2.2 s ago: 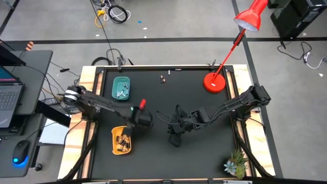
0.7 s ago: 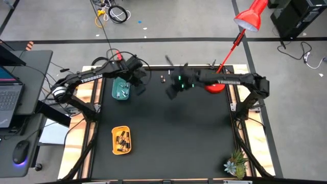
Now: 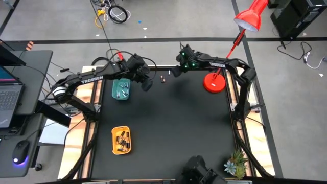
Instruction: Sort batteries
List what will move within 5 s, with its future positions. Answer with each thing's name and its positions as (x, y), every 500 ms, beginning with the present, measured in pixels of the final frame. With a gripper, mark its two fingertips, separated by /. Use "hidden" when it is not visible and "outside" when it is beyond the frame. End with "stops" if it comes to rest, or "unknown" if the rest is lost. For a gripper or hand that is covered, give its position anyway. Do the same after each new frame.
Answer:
robot's right gripper: (174, 72)/(176, 71) (176, 68)/(178, 66) (177, 72)/(179, 66) (180, 70)/(182, 64) (179, 76)/(180, 70) (175, 74)/(177, 69) (175, 75)/(177, 70) (176, 77)/(178, 73) (176, 72)/(179, 67) (178, 78)/(181, 74) (180, 78)/(180, 77)

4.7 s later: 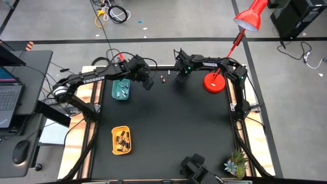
robot's left gripper: (148, 76)/(152, 80) (149, 77)/(152, 80) (154, 79)/(157, 83) (163, 66)/(165, 70) (162, 66)/(165, 69) (158, 68)/(159, 69) (126, 85)/(127, 86) (121, 93)/(124, 95) (132, 77)/(135, 80) (140, 78)/(143, 80) (141, 79)/(144, 81)
robot's right gripper: (179, 78)/(181, 75) (180, 79)/(180, 78) (173, 79)/(173, 79) (165, 72)/(166, 71) (162, 71)/(162, 70) (162, 72)/(162, 68) (161, 65)/(163, 58) (163, 66)/(165, 60) (162, 68)/(164, 64) (164, 75)/(167, 72) (167, 71)/(170, 68)

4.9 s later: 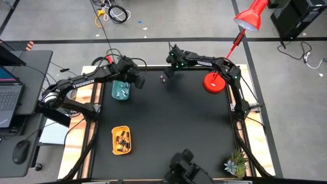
silver battery: hidden hidden hidden (168, 84) (167, 91) hidden hidden (175, 100) (175, 102) (174, 102) hidden
robot's left gripper: (141, 79)/(144, 81) (141, 79)/(144, 81) (141, 79)/(144, 81) (145, 81)/(148, 83) (145, 80)/(147, 82) (144, 86)/(146, 87) (139, 81)/(142, 83) (135, 78)/(137, 80) stops
robot's right gripper: (167, 71)/(170, 68) (167, 74)/(170, 71) (171, 75)/(171, 75) (169, 73)/(169, 73) (171, 91)/(171, 88) (166, 102)/(166, 98) (169, 108)/(169, 104) (168, 105)/(168, 105) (175, 100)/(175, 96) (176, 104)/(175, 98) (177, 107)/(176, 105)

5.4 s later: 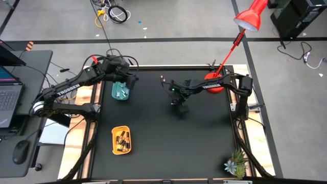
robot's left gripper: (136, 77)/(139, 79) (138, 86)/(140, 89) (145, 87)/(147, 89) (148, 84)/(150, 86) (151, 87)/(152, 89) (151, 88)/(151, 89) (129, 90)/(130, 90) (117, 92)/(118, 93) (120, 84)/(124, 86) (126, 76)/(130, 77) (132, 76)/(136, 77)
robot's right gripper: (175, 106)/(175, 105) (169, 103)/(169, 103) (154, 92)/(154, 92) (152, 91)/(152, 90) (151, 90)/(151, 89) (151, 91)/(151, 89) (157, 90)/(157, 85) (155, 86)/(156, 81) (158, 82)/(159, 78) (165, 79)/(168, 76) (164, 83)/(167, 78)

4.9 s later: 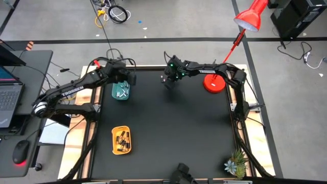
black and copper battery: (165, 79) hidden hidden hidden hidden hidden (145, 76) hidden hidden hidden hidden
robot's left gripper: (132, 74)/(135, 75) (132, 76)/(136, 77) (132, 76)/(136, 77) (132, 76)/(136, 77) (134, 78)/(137, 79) (139, 75)/(142, 77) (145, 70)/(148, 72) (146, 71)/(148, 73) (144, 76)/(145, 76) (128, 116)/(129, 117) (125, 133)/(126, 134)
robot's right gripper: (165, 83)/(167, 78) (162, 80)/(165, 74) (165, 80)/(168, 76) (169, 79)/(171, 77) (172, 80)/(172, 79) (160, 82)/(161, 81) (148, 80)/(148, 79) (145, 77)/(145, 76) (146, 80)/(148, 77) (152, 78)/(155, 73) (152, 72)/(155, 68)

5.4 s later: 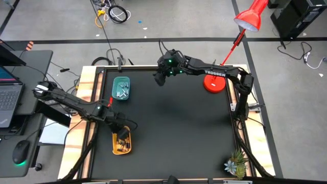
robot's left gripper: (125, 137)/(126, 139) (127, 132)/(129, 135) (127, 118)/(130, 120) (127, 108)/(131, 110) (126, 99)/(130, 101) (127, 98)/(131, 101) (131, 94)/(135, 97) (133, 92)/(136, 94) (148, 85)/(150, 89) (158, 79)/(159, 83) (160, 78)/(161, 82)
robot's right gripper: (153, 75)/(156, 71) (154, 74)/(157, 70) (160, 80)/(163, 78) (158, 80)/(162, 78) (161, 80)/(161, 80) (164, 81)/(166, 79) (161, 82)/(163, 78) (158, 83)/(161, 80) (165, 69)/(167, 66) (167, 60)/(169, 56) (168, 63)/(171, 60)

